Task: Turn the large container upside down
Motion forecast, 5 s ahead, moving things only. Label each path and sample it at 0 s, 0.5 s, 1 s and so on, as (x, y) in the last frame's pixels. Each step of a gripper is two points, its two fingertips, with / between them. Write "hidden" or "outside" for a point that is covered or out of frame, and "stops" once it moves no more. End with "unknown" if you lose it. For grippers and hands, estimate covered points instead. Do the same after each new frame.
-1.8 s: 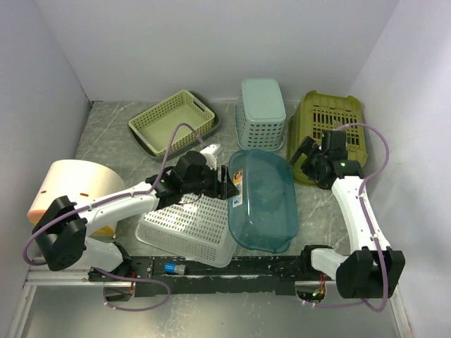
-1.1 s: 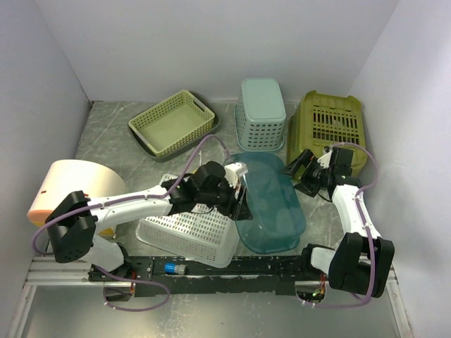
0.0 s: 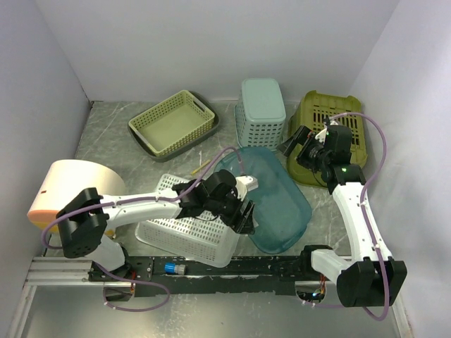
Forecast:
teal translucent tub: (263, 200) (263, 208) (263, 208) (272, 208) (270, 208) (270, 208) (270, 208) (270, 208) (282, 209) (284, 210) (291, 212)
white perforated basket: (188, 221) (167, 215) stops
robot's left gripper: (242, 220)/(253, 230) (216, 219)/(232, 230) (235, 217)/(249, 227) (269, 217)/(277, 227) (245, 157)/(257, 161) (235, 169)/(246, 175) (236, 171)/(246, 177) (232, 179)/(240, 185) (238, 200)/(247, 208) (237, 174)/(248, 180) (251, 199)/(260, 207)
robot's right gripper: (278, 147)/(297, 159) (278, 147)/(297, 159) (281, 143)/(301, 154) (284, 143)/(305, 154) (291, 170)/(312, 187) (296, 205)/(316, 226) (286, 215)/(305, 236) (284, 214)/(304, 234) (295, 189)/(315, 207) (298, 177)/(319, 194) (305, 160)/(329, 176)

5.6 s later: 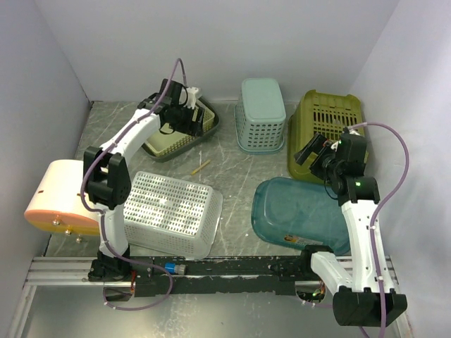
pale yellow-green shallow basket: (172, 123) (172, 123) (172, 123) (169, 124) (171, 101) (199, 104) (220, 126) (214, 133) (210, 137) (223, 137) (226, 141)
dark gray tray: (174, 127) (174, 127) (174, 127) (169, 128) (164, 130) (163, 130) (163, 130) (162, 128) (160, 127) (163, 129) (165, 130)
yellow pencil: (201, 167) (201, 167) (201, 167) (201, 167) (201, 167) (201, 167) (201, 167) (199, 166) (193, 166) stops
robot's left gripper: (188, 130)/(204, 136) (188, 133)/(199, 140) (182, 135)/(193, 140) (184, 135)/(184, 135) (175, 101)/(175, 101) (207, 107)/(207, 107) (219, 120)/(219, 120) (208, 124)/(208, 124) (187, 132)/(189, 127) (196, 135)/(205, 131) (176, 137)/(194, 138)
robot's right gripper: (296, 155)/(317, 169) (292, 154)/(313, 167) (291, 155)/(312, 168) (291, 155)/(311, 168) (290, 153)/(310, 167) (289, 151)/(309, 165) (288, 155)/(308, 168) stops

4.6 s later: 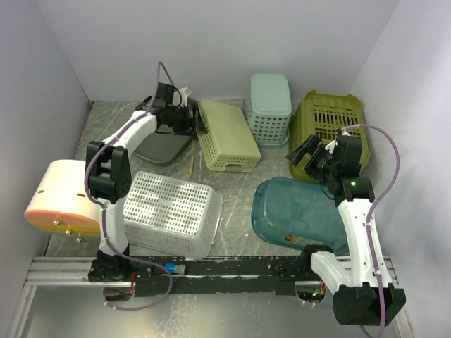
pale yellow-green shallow basket: (228, 137) (226, 142) (225, 143) (221, 146) stops
dark gray tray: (164, 130) (166, 130) (162, 130) (144, 131) (150, 115) (166, 114) (179, 116) (169, 129) (166, 123) (160, 130) (158, 134)
cream and orange cylindrical bin: (74, 198) (74, 198) (74, 198) (74, 198) (74, 198) (74, 198) (74, 198) (65, 208) stops
robot's left gripper: (192, 135)/(206, 132) (173, 138)/(190, 141) (174, 145)/(187, 149) (169, 149)/(169, 149) (168, 134)/(168, 134) (167, 110)/(167, 110) (170, 119)/(170, 119) (155, 128)/(154, 125) (144, 122)/(147, 115) (112, 121)/(129, 111) (153, 121)/(178, 124)
robot's right gripper: (288, 156)/(307, 169) (286, 157)/(306, 170) (286, 156)/(305, 169) (285, 156)/(304, 170) (284, 157)/(303, 170) (284, 157)/(303, 170) (283, 157)/(302, 170) (282, 157)/(300, 170) (282, 157)/(300, 170) (282, 157)/(301, 170) (301, 126)/(324, 138)

